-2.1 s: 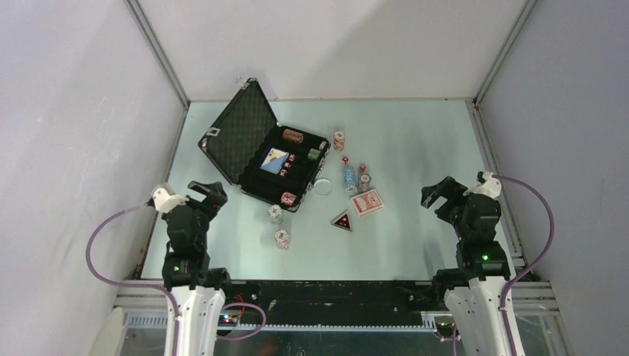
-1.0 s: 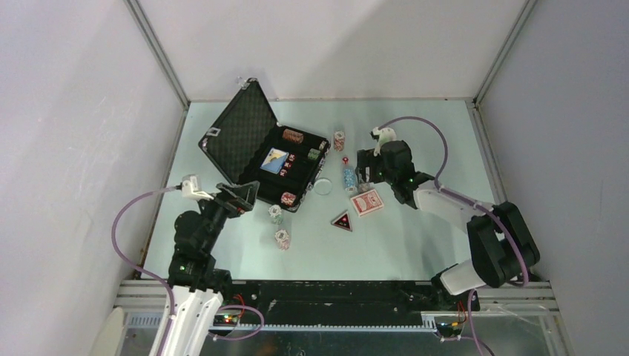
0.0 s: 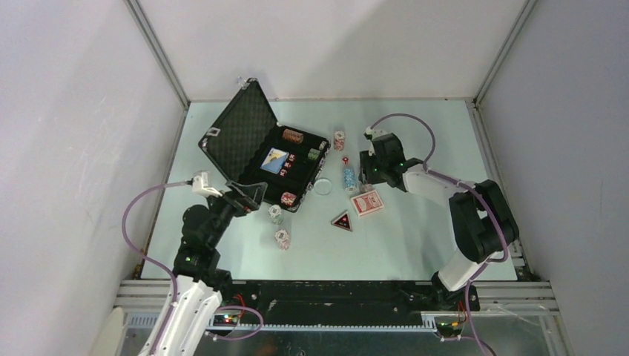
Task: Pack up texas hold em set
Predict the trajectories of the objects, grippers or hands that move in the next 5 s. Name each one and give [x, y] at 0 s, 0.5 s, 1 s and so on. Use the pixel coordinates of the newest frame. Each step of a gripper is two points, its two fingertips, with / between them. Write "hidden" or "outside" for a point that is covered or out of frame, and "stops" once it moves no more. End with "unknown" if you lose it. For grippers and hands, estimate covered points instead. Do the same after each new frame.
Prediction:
grey chip stack: [366, 183] [359, 188] [338, 192] [327, 200] [320, 193] hidden hidden hidden [267, 177] stops
robot's left gripper: [247, 188]/[265, 183] [277, 178]/[300, 187] [311, 178]/[329, 200] [321, 181]/[335, 204] [327, 194]/[332, 203] [280, 169]/[289, 166] [263, 172]/[270, 164] [261, 173]/[266, 165] [261, 174]/[265, 166] [256, 175]/[267, 154] [247, 172]/[266, 152]
robot's right gripper: [362, 177]/[371, 175] [359, 168]/[367, 167] [335, 180]/[342, 177] [323, 191]/[329, 187] [318, 187]/[330, 181] [358, 167]/[376, 165] [368, 166]/[387, 166] [374, 167]/[394, 167] [372, 171]/[391, 170] [369, 172]/[388, 172] [353, 180]/[370, 179]

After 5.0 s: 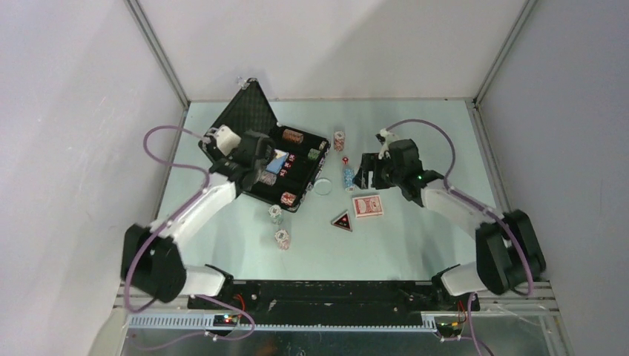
blue chip stack: [350, 178] [350, 178] [349, 178] [325, 176] [290, 175] [285, 182] stops
robot's left gripper: [248, 172]/[266, 152] [240, 182]/[263, 168] [230, 186]/[251, 170] [226, 195]/[248, 179] [221, 198]/[242, 180] [220, 201]/[241, 184] [224, 200]/[247, 184] [244, 202]/[266, 192] [253, 212]/[276, 205] [242, 215]/[265, 207] [232, 220]/[254, 208]
robot's right gripper: [354, 180]/[371, 179] [339, 177]/[356, 174] [346, 182]/[356, 180] [322, 176]/[331, 172] [282, 178]/[288, 170] [284, 186]/[289, 178] [275, 187]/[288, 169] [308, 186]/[325, 171] [315, 223]/[334, 206] [292, 241]/[311, 223] [272, 238]/[290, 220]

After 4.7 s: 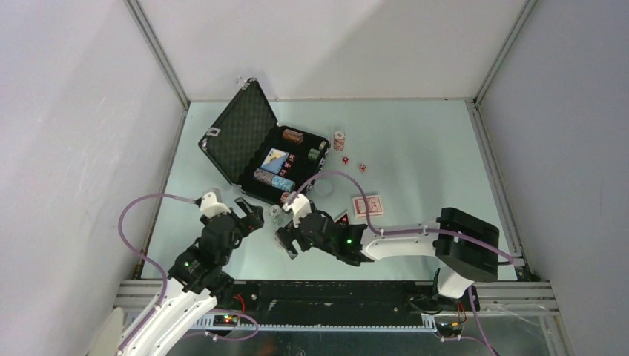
red and white chip stack: [282, 239] [282, 239] [282, 239] [296, 225] [309, 212] [308, 218] [304, 222] [297, 218] [283, 208] [272, 200] [261, 192]
robot's left gripper: [237, 218]/[260, 208] [232, 220]/[254, 208] [233, 218]/[255, 207] [239, 216]/[261, 206] [264, 206]/[283, 207] [289, 208]/[302, 215] [297, 214]/[308, 221] [301, 218]/[305, 220] [266, 206]/[273, 203] [243, 197]/[249, 189] [238, 193]/[243, 185]
robot's right gripper: [281, 241]/[300, 222] [273, 241]/[290, 225] [278, 240]/[287, 232] [289, 228]/[299, 221] [308, 204]/[317, 200] [310, 206]/[316, 203] [303, 213]/[308, 210] [299, 211]/[309, 204] [325, 189]/[342, 182] [335, 192]/[353, 186] [342, 195]/[360, 188]

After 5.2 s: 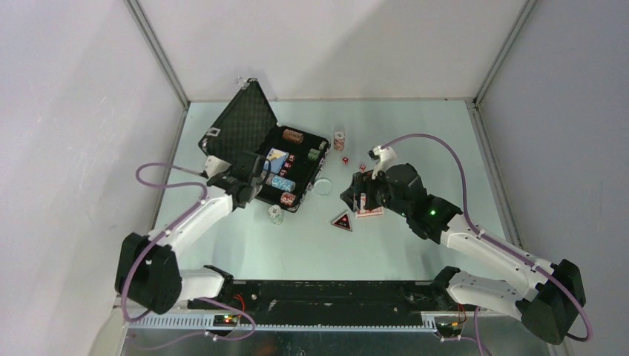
green and white chip stack: [275, 213] [275, 213] [275, 213] [275, 213] hidden [275, 214] [284, 217] [308, 222] [317, 221] [317, 219] [321, 218]
robot's left gripper: [248, 188]/[252, 179] [257, 190]/[260, 181] [250, 188]/[261, 168] [249, 198]/[273, 188] [261, 213]/[286, 210] [266, 210]/[281, 208] [274, 209]/[283, 208] [305, 211]/[311, 212] [316, 212]/[321, 214] [315, 212]/[321, 213] [308, 204]/[322, 211]
robot's right gripper: [342, 195]/[360, 188] [343, 199]/[361, 192] [341, 201]/[358, 194] [332, 205]/[350, 196] [333, 203]/[350, 194] [335, 204]/[352, 196] [333, 208]/[349, 198] [320, 224]/[331, 207] [317, 226]/[326, 211] stops

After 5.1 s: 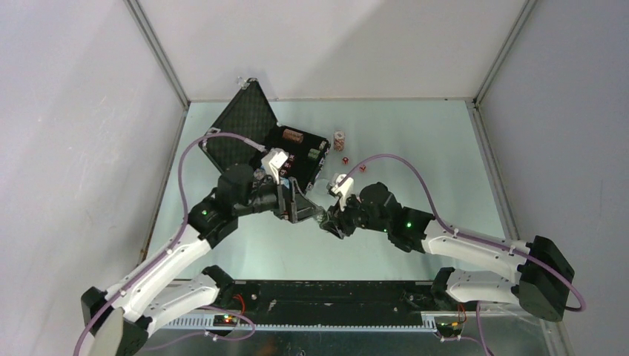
black poker case: [263, 149] [263, 149] [263, 149] [263, 149] [263, 149] [263, 150] [261, 152] [257, 163] [260, 175] stops
blue chip stack: [283, 183] [283, 183] [283, 183] [283, 183] [283, 183] [282, 185] [280, 187] hidden hidden hidden [277, 217]
green and white chip stack: [322, 217] [336, 202] [359, 181] [359, 184] [366, 182] [372, 187] [376, 192] [376, 192] [368, 202] [332, 166] [308, 150]
clear round disc: [322, 186] [322, 186] [322, 186] [322, 186] [322, 186] [322, 186] [322, 186] [325, 188] [333, 194] stops
robot's left gripper: [306, 202]/[321, 209] [275, 192]/[298, 196] [268, 200]/[293, 201] [277, 188]/[301, 190] [298, 170]/[316, 176] [301, 178]/[312, 181] [306, 185]/[306, 185] [296, 204]/[296, 204] [304, 215]/[304, 215] [293, 212]/[312, 216] [262, 193]/[285, 193]
robot's right gripper: [321, 225]/[327, 215] [335, 209]/[343, 201] [357, 187]/[367, 183] [356, 191]/[365, 186] [363, 188]/[373, 184] [373, 197]/[383, 192] [373, 198]/[383, 194] [373, 200]/[383, 196] [364, 206]/[373, 202] [331, 171]/[339, 165] [308, 156]/[314, 150]

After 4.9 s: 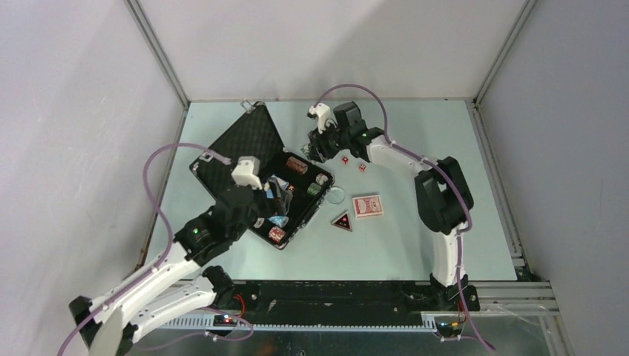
green and white chip stack: [310, 150] [310, 159] [312, 170] [315, 175] stops
orange and white chip stack: hidden hidden hidden hidden hidden hidden [339, 141] [339, 149] [347, 165] [351, 227] [342, 237]
robot's left gripper: [266, 192]/[289, 193] [250, 197]/[274, 194] [250, 197]/[273, 194] [250, 197]/[274, 195] [250, 197]/[274, 195] [251, 200]/[275, 198] [252, 200]/[276, 198] [257, 199]/[280, 197] [263, 199]/[286, 198] stops
robot's right gripper: [309, 157]/[315, 150] [305, 173]/[311, 166] [310, 175]/[316, 169] [314, 179]/[320, 171] [313, 167]/[331, 151] [322, 150]/[343, 138] [333, 136]/[347, 130] [333, 142]/[340, 138] [344, 152]/[352, 146] [348, 224]/[354, 217] [336, 231]/[342, 223]

